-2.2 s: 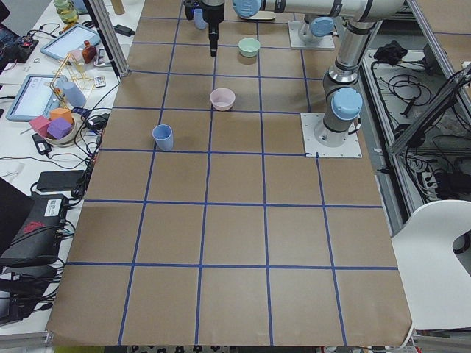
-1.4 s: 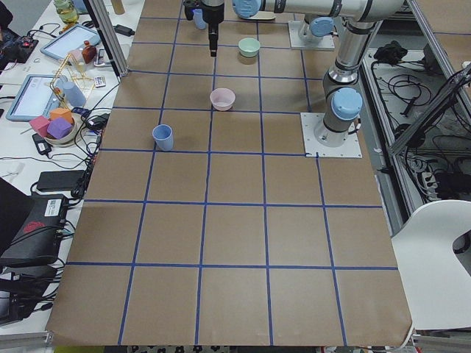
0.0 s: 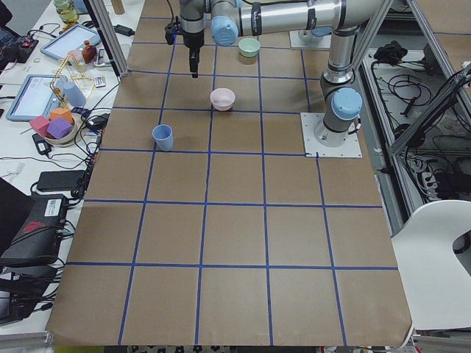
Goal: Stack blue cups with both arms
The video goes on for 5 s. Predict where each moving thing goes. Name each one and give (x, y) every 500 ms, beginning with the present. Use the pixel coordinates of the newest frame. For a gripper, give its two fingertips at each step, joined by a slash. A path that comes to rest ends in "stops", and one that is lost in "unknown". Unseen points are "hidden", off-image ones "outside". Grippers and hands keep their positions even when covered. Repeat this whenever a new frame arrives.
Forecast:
blue cup: (163, 138) (163, 138) (163, 138) (163, 138) (163, 128) (162, 118) (173, 93) (187, 64) (190, 61) stops
right gripper: (195, 78)/(195, 72) (179, 105)/(179, 99) (163, 130)/(164, 124) (161, 134)/(162, 128) (161, 122)/(162, 117) (161, 110)/(162, 107) (172, 84)/(172, 82) (186, 55)/(186, 53) (189, 53)/(189, 50) (190, 55)/(190, 52) (191, 57)/(191, 53)

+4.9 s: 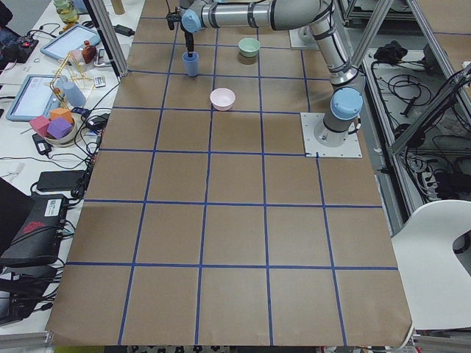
blue cup: hidden hidden hidden (200, 17) (200, 17) (200, 17) (198, 13) (195, 11) (188, 23) (188, 32) (188, 42)
right gripper: (191, 57)/(191, 54) (197, 56)/(197, 52) (204, 54)/(204, 50) (210, 53)/(210, 48) stops
left gripper: outside outside outside (199, 9)/(202, 5) (199, 10)/(202, 7) (200, 10)/(202, 8) (198, 7)/(200, 5) (195, 4)/(197, 3) (188, 16)/(190, 14) (189, 25)/(191, 23) (190, 34)/(192, 31)

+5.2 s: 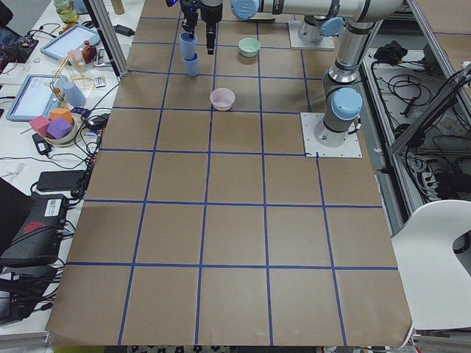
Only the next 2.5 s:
blue cup: (188, 46) (190, 55) stops

